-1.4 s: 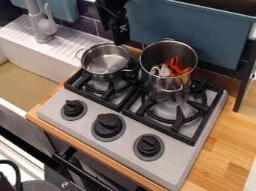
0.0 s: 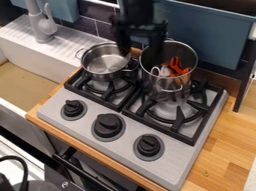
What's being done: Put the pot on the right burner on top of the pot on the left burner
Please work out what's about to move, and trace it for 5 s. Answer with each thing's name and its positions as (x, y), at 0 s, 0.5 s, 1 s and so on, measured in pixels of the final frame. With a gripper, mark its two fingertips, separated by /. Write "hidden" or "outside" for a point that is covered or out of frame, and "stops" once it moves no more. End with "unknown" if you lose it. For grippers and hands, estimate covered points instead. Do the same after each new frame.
tall steel pot with plush toy: (168, 71) (168, 71) (169, 73) (170, 68) (157, 52) (130, 33) (117, 28) (109, 32) (104, 47) (106, 49) (108, 50)
shallow steel pot: (107, 62) (107, 62) (107, 62) (107, 62) (107, 62) (107, 62) (107, 62) (107, 62) (107, 63) (109, 66) (111, 67)
black robot gripper: (124, 54)/(156, 55) (130, 63)/(151, 64) (135, 69)/(146, 71) (138, 63)/(145, 64) (128, 45)/(133, 47) (102, 29)/(108, 30) (90, 25)/(96, 25) (81, 30)/(87, 29) (76, 47)/(83, 45) (77, 51)/(84, 49) (79, 53)/(86, 51)

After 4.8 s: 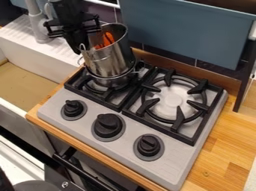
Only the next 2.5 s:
black robot gripper: (78, 53)/(84, 51) (79, 52)/(86, 50) (77, 49)/(91, 49) (73, 40)/(97, 39) (70, 29)/(102, 26) (98, 33)/(130, 33)

